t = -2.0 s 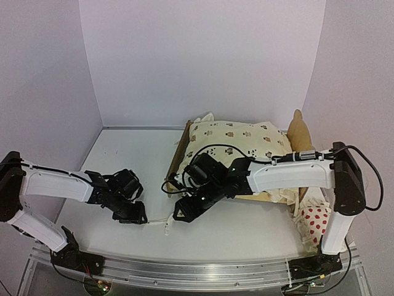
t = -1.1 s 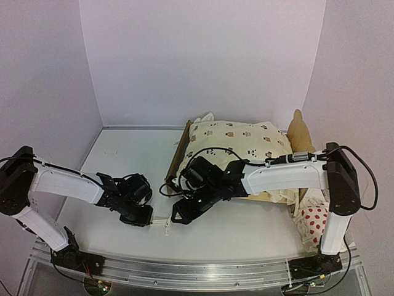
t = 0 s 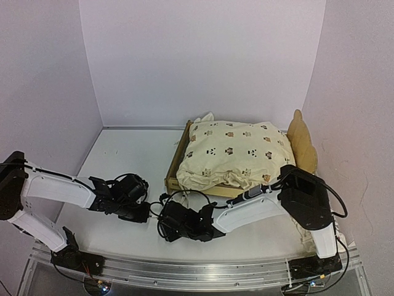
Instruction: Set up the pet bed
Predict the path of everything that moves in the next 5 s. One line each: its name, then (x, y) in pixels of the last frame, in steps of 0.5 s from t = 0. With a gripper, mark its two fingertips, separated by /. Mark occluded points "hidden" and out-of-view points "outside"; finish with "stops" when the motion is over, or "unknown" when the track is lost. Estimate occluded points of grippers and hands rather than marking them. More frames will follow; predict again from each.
robot's left gripper: (147, 216)/(147, 216) (145, 219)/(145, 219) (146, 217)/(146, 217) (150, 202)/(150, 202) (152, 200)/(152, 200) (155, 199)/(155, 199) (160, 196)/(160, 196) (163, 198)/(163, 198) (174, 195)/(174, 195) (181, 194)/(181, 194) (184, 195)/(184, 195)
robot's right gripper: (162, 228)/(175, 222) (161, 228)/(171, 224) (169, 227)/(169, 227) (173, 231)/(173, 231) (175, 239)/(187, 229) (193, 214)/(206, 207) (187, 206)/(197, 200) (187, 197)/(189, 197) (186, 198)/(186, 198) (184, 200)/(186, 199) (194, 203)/(202, 197)

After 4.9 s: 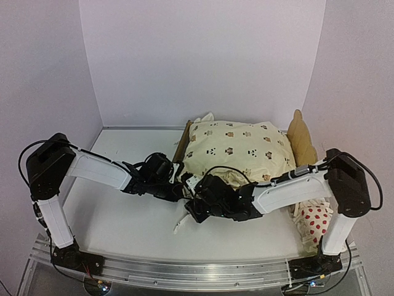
robot's left gripper: (184, 195)/(184, 195) (185, 194)/(185, 194) (186, 195)/(186, 195) (186, 195)/(186, 195) (185, 195)/(188, 195) (174, 194)/(183, 196) (169, 210)/(176, 213) (173, 220)/(180, 225) (181, 221)/(181, 221) (169, 212)/(169, 212) (159, 199)/(159, 199)
robot's right gripper: (187, 206)/(195, 200) (201, 202)/(207, 198) (194, 200)/(201, 196) (191, 199)/(196, 196) (192, 197)/(192, 197) (194, 198)/(194, 198) (193, 197)/(193, 197) (193, 197)/(193, 197) (195, 198)/(195, 198) (197, 187)/(197, 187) (215, 172)/(215, 172)

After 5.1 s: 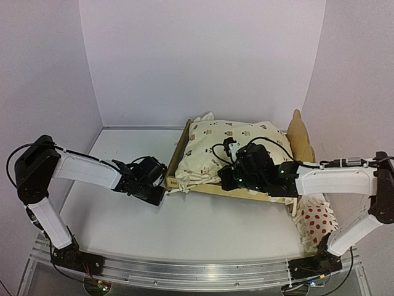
wooden pet bed frame: (243, 160) (243, 159) (243, 159) (241, 159) (241, 159) (240, 159) (238, 158) (235, 157) (221, 157) (201, 157) (193, 157)
cream bear-print mattress cushion with ties: (236, 156) (236, 155) (237, 155) (235, 155) (235, 155) (234, 155) (233, 155) (231, 154) (217, 154) (196, 156) (188, 156)
robot's left gripper: (158, 197)/(158, 197) (152, 185)/(152, 185) (153, 185)/(153, 185) (142, 183)/(144, 183) (131, 171)/(141, 171) (139, 158)/(154, 158) (155, 161)/(166, 163) (165, 162)/(170, 163) (150, 176)/(155, 177) (124, 184)/(136, 185) (146, 128)/(171, 130)
robot's right gripper: (219, 173)/(219, 173) (235, 180)/(235, 180) (241, 181)/(241, 181) (219, 175)/(219, 175) (186, 210)/(197, 205) (255, 166)/(280, 157) (307, 151)/(333, 148) (303, 166)/(306, 166) (285, 155)/(286, 155) (254, 151)/(259, 150) (258, 148)/(279, 146)

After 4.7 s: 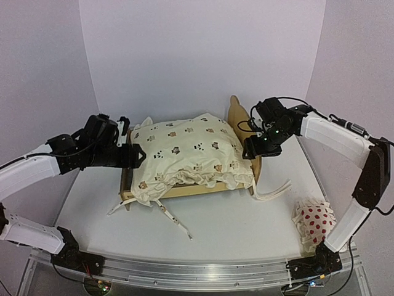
cream bear-print mattress cushion with ties: (188, 156) (188, 156) (188, 156) (188, 156) (188, 156) (187, 155) (184, 154) (179, 154) (175, 153) (172, 153) (172, 153)
robot's left gripper: (127, 156)/(145, 156) (172, 123)/(191, 129) (245, 154)/(253, 172) (242, 160)/(247, 173) (238, 160)/(243, 174) (237, 165)/(238, 167) (231, 152)/(231, 152) (217, 135)/(217, 135) (204, 132)/(204, 132) (198, 129)/(198, 129) (198, 129)/(198, 129)
robot's right gripper: (244, 157)/(261, 155) (272, 154)/(293, 152) (284, 174)/(306, 172) (286, 179)/(308, 177) (285, 180)/(306, 179) (283, 181)/(303, 180) (274, 173)/(289, 172) (251, 161)/(257, 160) (233, 166)/(240, 162) (226, 174)/(232, 171) (222, 177)/(226, 175)

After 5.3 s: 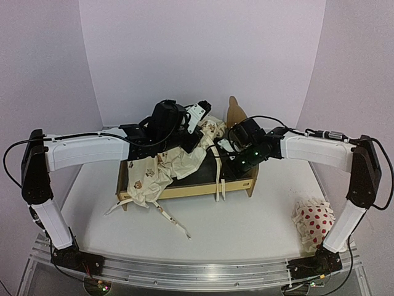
robot's left gripper: (198, 129)/(198, 130) (198, 129)/(198, 130) (196, 132)/(196, 132) (196, 133)/(196, 133) (196, 134)/(196, 134) (196, 134)/(196, 134) (196, 134)/(196, 134) (196, 135)/(196, 135) (199, 140)/(199, 140) stops
robot's right gripper: (221, 177)/(224, 174) (220, 174)/(220, 174) (225, 150)/(225, 150) (227, 147)/(227, 147) (227, 156)/(227, 156) (221, 163)/(221, 163) (219, 158)/(219, 158) (222, 170)/(222, 170) (227, 175)/(241, 171) (241, 212)/(254, 205) (224, 204)/(235, 196)

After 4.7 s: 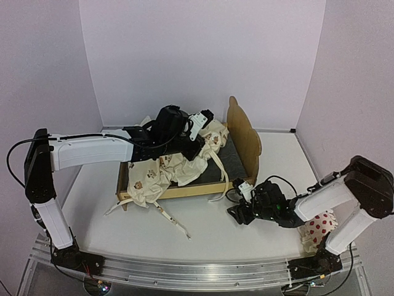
wooden pet bed frame: (191, 158) (189, 157) (186, 155) (179, 153) (175, 151) (175, 152) stops
cream bear-print mattress cushion with ties: (173, 155) (172, 154) (171, 154) (165, 153) (162, 152) (163, 153) (166, 155) (169, 156) (171, 157) (170, 157) (168, 156)
robot's left gripper: (202, 141)/(202, 141) (202, 143)/(202, 143) (202, 143)/(202, 143) (200, 144)/(200, 144) (198, 144)/(198, 144) (199, 145)/(200, 146) (205, 152)/(212, 157) (178, 146)/(196, 155) (125, 171)/(145, 176) (114, 185)/(129, 187) (107, 181)/(117, 182)
robot's right gripper: (229, 209)/(240, 201) (222, 199)/(234, 191) (220, 192)/(229, 187) (212, 184)/(214, 183) (217, 190)/(217, 190) (219, 197)/(219, 197) (225, 206)/(225, 206) (232, 217)/(232, 217) (237, 223)/(237, 223) stops

